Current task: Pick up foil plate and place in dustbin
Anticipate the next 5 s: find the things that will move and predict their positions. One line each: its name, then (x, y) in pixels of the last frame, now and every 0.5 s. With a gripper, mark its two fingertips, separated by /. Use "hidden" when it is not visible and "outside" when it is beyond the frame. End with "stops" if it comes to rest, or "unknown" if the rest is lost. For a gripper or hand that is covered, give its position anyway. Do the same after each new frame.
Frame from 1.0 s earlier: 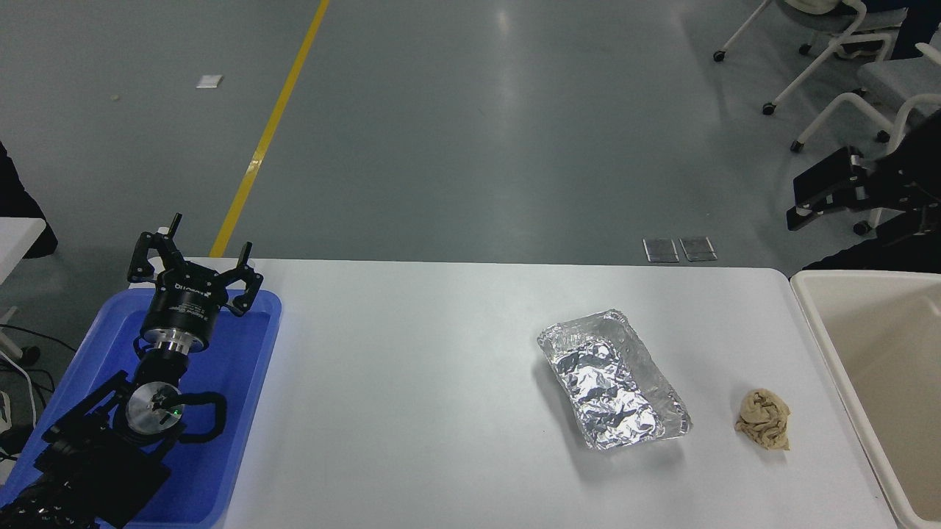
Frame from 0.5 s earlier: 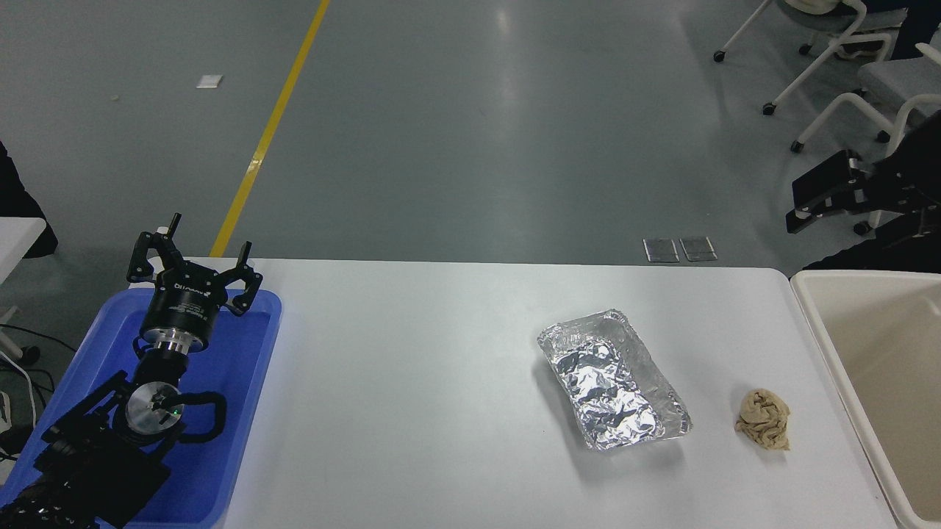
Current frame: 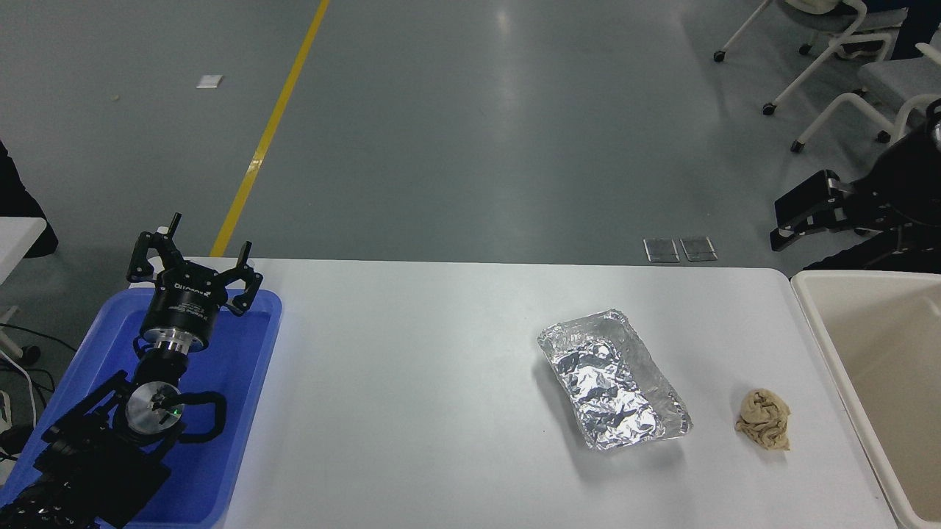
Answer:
foil tray: (612, 379) (612, 379) (612, 379) (612, 379) (612, 379) (612, 379) (612, 379) (612, 379) (612, 379) (601, 379) (608, 347)
robot's right gripper: (781, 246)/(864, 258) (783, 246)/(864, 259) (788, 246)/(869, 259) (766, 257)/(844, 269) (694, 284)/(759, 289) (652, 325)/(705, 322) (639, 356)/(690, 353) (628, 371)/(675, 369) (636, 377)/(652, 376) (635, 378)/(635, 378) (645, 346)/(645, 346)

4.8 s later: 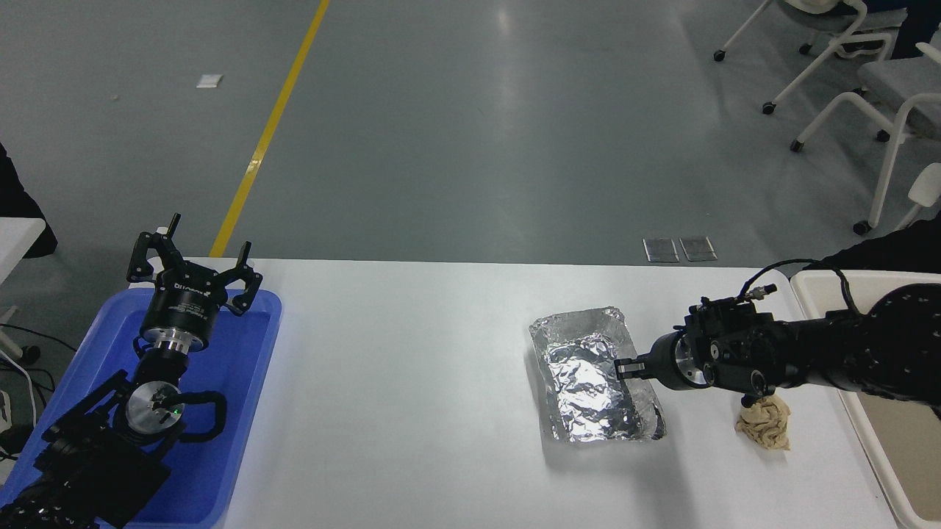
foil tray: (594, 375) (632, 302) (677, 227) (713, 189) (732, 194) (798, 211) (890, 248) (934, 305) (939, 348) (926, 397) hidden
robot's right gripper: (631, 366)/(631, 366) (667, 304)/(667, 304) (716, 226)/(716, 226) (760, 187)/(760, 187) (765, 190)/(765, 190) (829, 213)/(829, 213) outside outside outside outside outside

